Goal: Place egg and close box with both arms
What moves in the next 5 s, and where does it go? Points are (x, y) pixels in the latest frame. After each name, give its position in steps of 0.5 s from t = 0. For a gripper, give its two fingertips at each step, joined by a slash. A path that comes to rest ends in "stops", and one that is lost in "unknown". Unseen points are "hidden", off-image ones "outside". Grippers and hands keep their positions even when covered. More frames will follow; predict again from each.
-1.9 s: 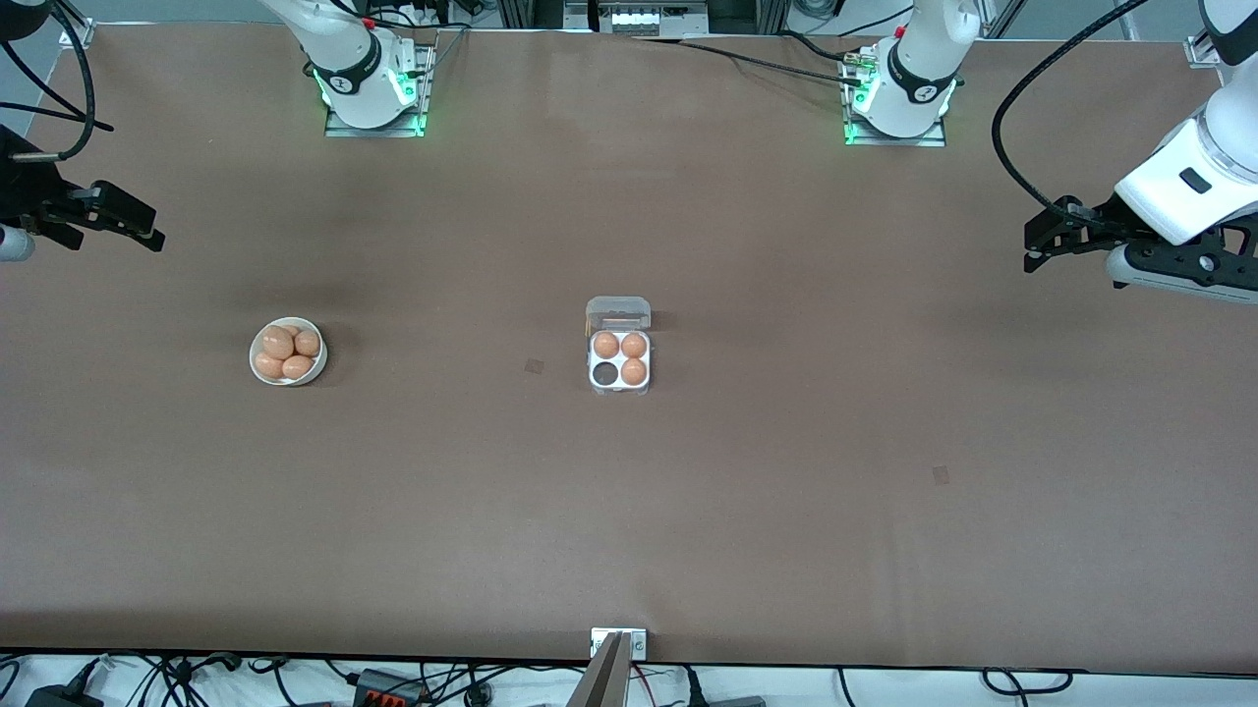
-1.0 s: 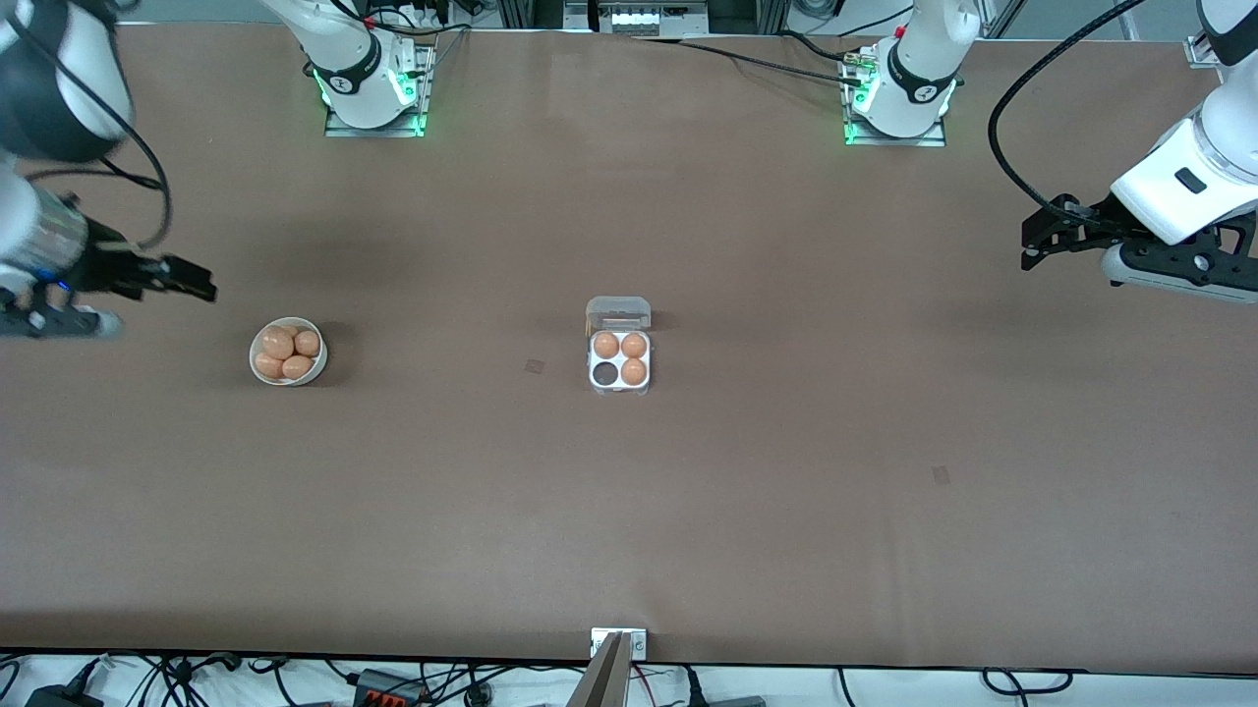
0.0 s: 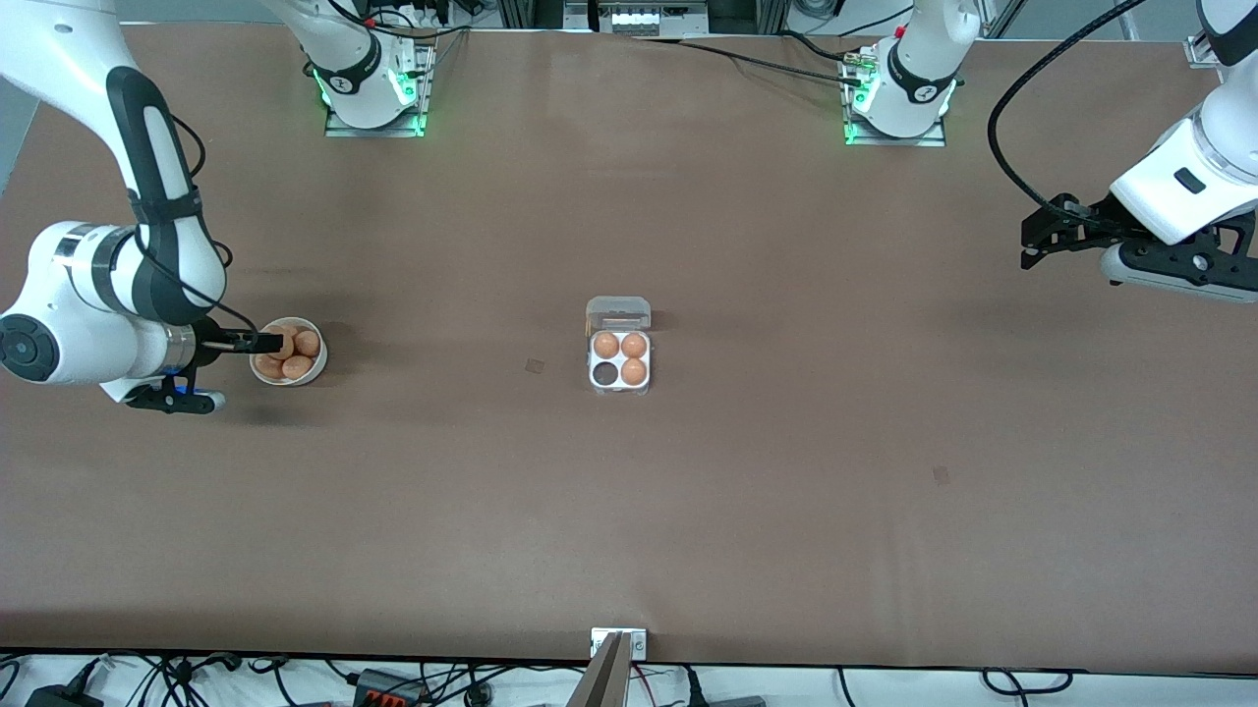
brown egg: (277, 346) (277, 346) (277, 346) (277, 346) (284, 351) (310, 369) (435, 382) (542, 379) (591, 373) (603, 372) (605, 373)
robot's right gripper: (224, 334)/(276, 340) (241, 337)/(290, 345) (250, 336)/(288, 343) (261, 338)/(285, 342) (261, 339)/(285, 343) (282, 363)/(308, 362) (420, 395)/(447, 390) (543, 375)/(570, 370) (573, 373)/(600, 369) (584, 367)/(610, 361) (583, 364)/(618, 358)

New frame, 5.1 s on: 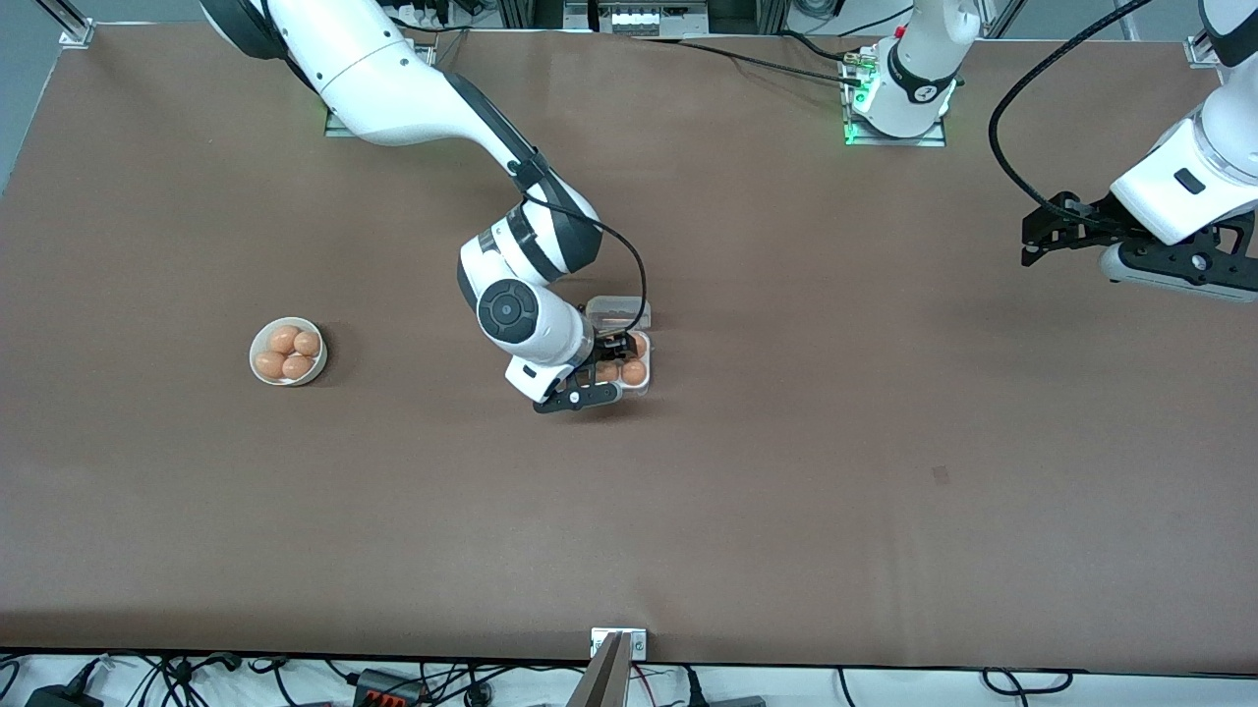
robot's left gripper: (1027, 259)/(1108, 274) (1021, 248)/(1101, 263) (1016, 249)/(1094, 265) (1010, 259)/(1054, 269) (940, 242)/(941, 243) (781, 224)/(782, 224) (664, 220)/(665, 220) (620, 247)/(621, 247) (618, 293)/(618, 294) (630, 319)/(631, 319) (676, 290)/(688, 291)
robot's right gripper: (579, 365)/(622, 357) (527, 376)/(584, 368) (349, 382)/(417, 383) (222, 379)/(293, 387) (88, 343)/(161, 352) (85, 300)/(162, 305) (106, 268)/(179, 272) (102, 264)/(176, 268) stops

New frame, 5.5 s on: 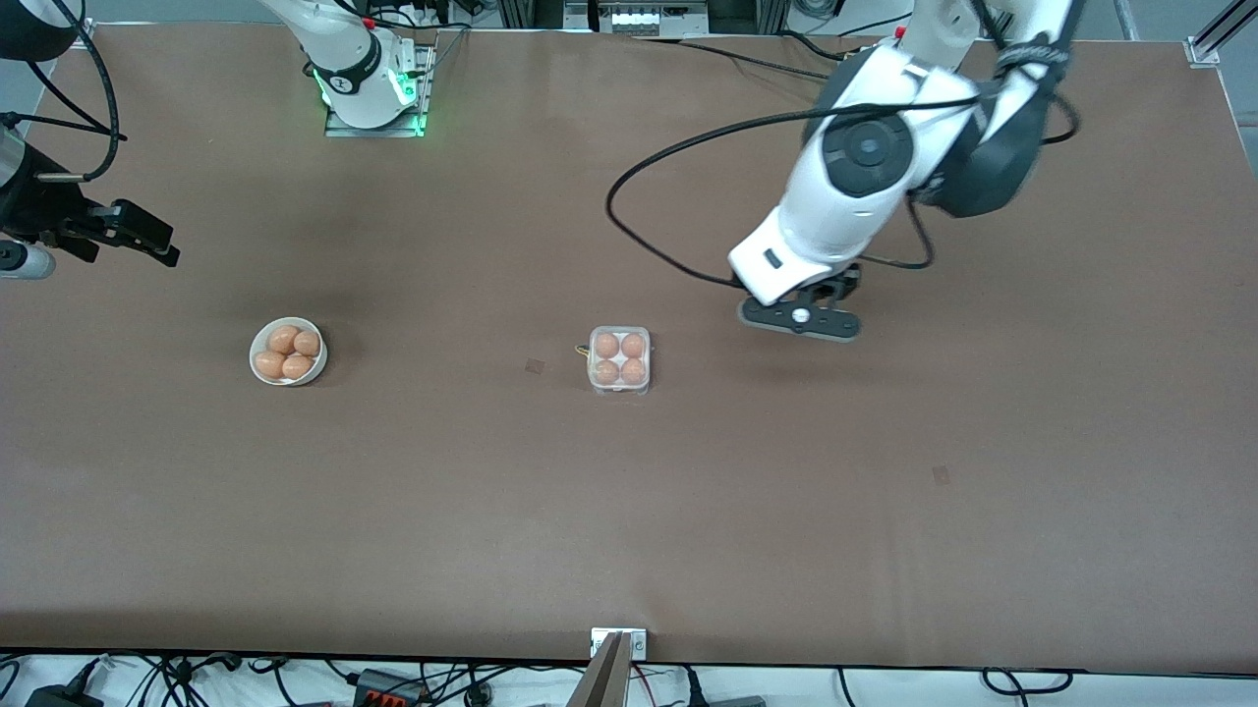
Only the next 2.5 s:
robot's left gripper: (753, 288)/(805, 297) (891, 278)/(964, 302) (978, 256)/(1055, 272) (999, 243)/(1078, 256) stops

